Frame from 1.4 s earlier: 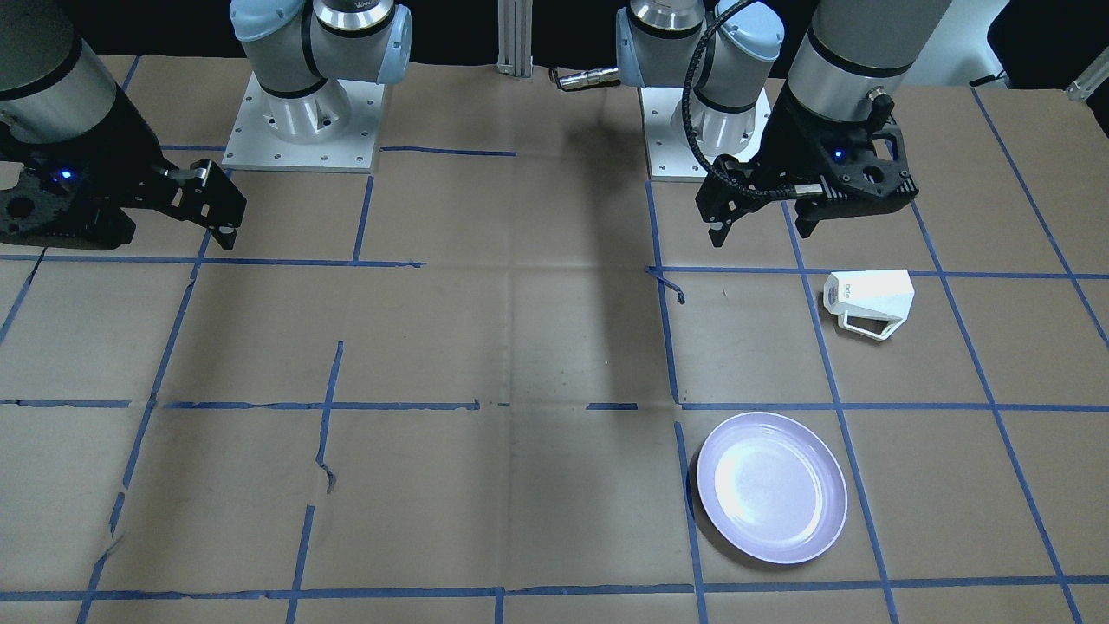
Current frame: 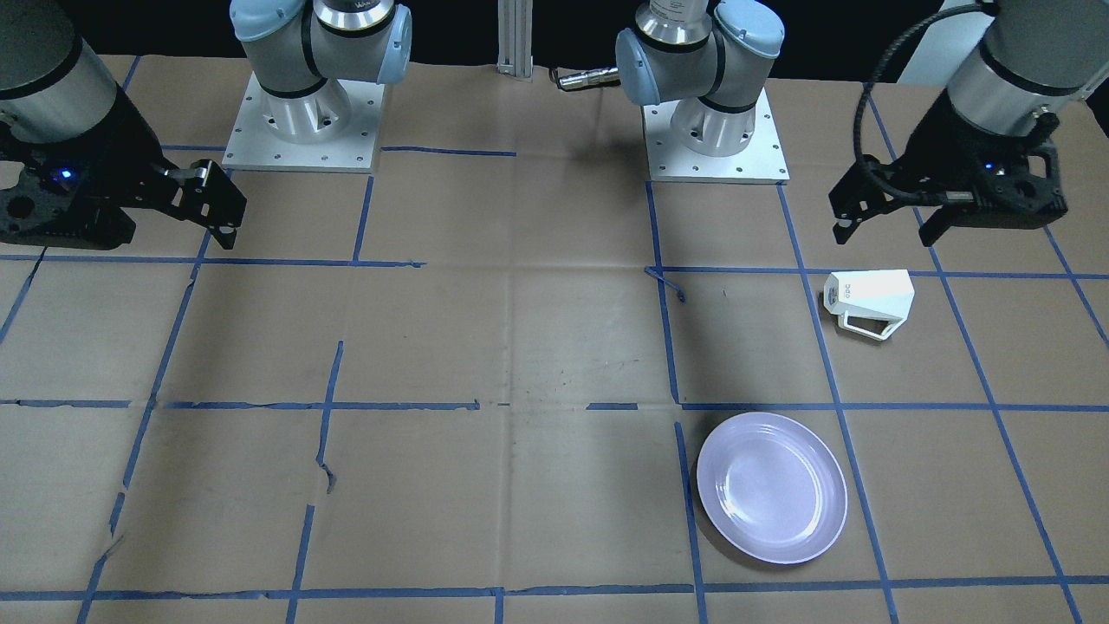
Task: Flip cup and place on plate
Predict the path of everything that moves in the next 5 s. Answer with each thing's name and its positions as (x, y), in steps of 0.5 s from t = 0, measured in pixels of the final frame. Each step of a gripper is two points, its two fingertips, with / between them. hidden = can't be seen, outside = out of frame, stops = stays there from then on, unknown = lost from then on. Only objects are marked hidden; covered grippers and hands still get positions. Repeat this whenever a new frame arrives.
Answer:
white faceted cup with handle: (868, 300) (868, 300) (868, 300) (867, 300) (864, 301) (861, 301) (873, 296) (882, 312) (861, 366) (841, 420) (822, 459)
robot's left gripper: (975, 243)/(901, 235) (999, 254)/(947, 235) (979, 279)/(944, 252) (930, 287)/(913, 255) (902, 294)/(894, 261) (884, 296)/(881, 275) (898, 285)/(898, 284) (914, 266)/(913, 264) (888, 292)/(886, 290) (834, 378)/(832, 377) (788, 435)/(785, 434)

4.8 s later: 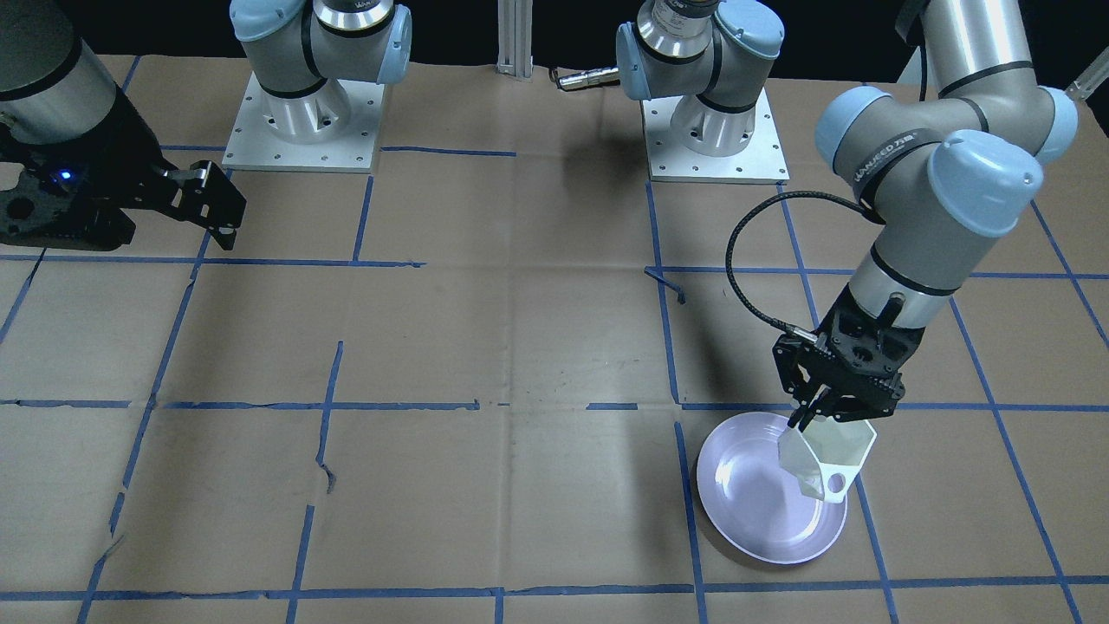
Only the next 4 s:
white faceted cup with handle: (827, 458) (811, 463) (795, 469) (786, 469) (783, 464) stops
robot's left gripper: (799, 425)/(797, 423) (773, 444)/(770, 442) (764, 445)/(762, 444) (761, 448)/(757, 446) (778, 451)/(751, 437) (819, 417)/(747, 386) (825, 324)/(742, 305) (797, 251)/(712, 247) (797, 225)/(712, 226)

